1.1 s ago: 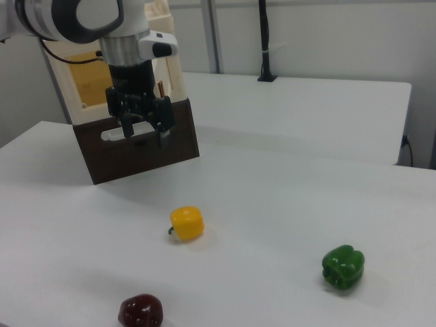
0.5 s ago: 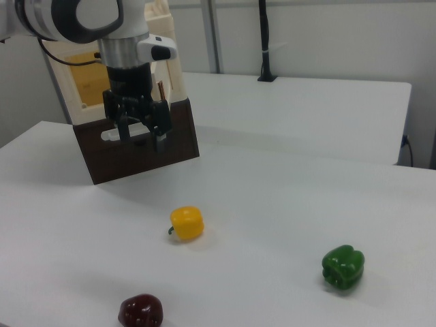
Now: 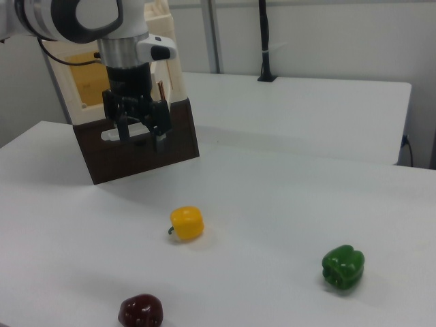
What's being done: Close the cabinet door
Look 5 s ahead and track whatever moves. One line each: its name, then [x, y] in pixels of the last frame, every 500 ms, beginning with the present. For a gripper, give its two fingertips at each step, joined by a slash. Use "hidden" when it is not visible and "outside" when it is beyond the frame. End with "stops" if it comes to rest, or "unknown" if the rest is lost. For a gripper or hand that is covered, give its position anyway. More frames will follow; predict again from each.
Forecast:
black two-finger gripper: [125, 141]/[155, 151] [125, 141]/[155, 151] [124, 142]/[154, 152] [122, 143]/[152, 153] [121, 144]/[151, 154] [123, 152]/[141, 158] [125, 160]/[130, 162] [135, 153]/[141, 155] [146, 146]/[151, 147] [162, 136]/[167, 137] [183, 124]/[187, 123]

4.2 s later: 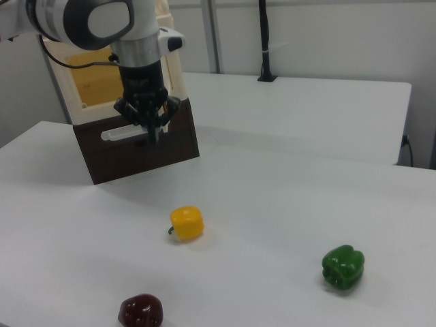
cream cabinet door with orange handle: [163, 80] [163, 80] [163, 80] [162, 80] [159, 81] [151, 80] [136, 78] [125, 76] stops
black two-finger gripper: [152, 142]/[157, 144] [172, 130]/[177, 130] [193, 118]/[197, 117] [207, 107]/[211, 105] [191, 102]/[195, 99] [170, 97]/[173, 94] [134, 93]/[137, 90] [101, 89]/[104, 87] [81, 92]/[85, 90] [86, 105]/[90, 105] [91, 119]/[96, 119]

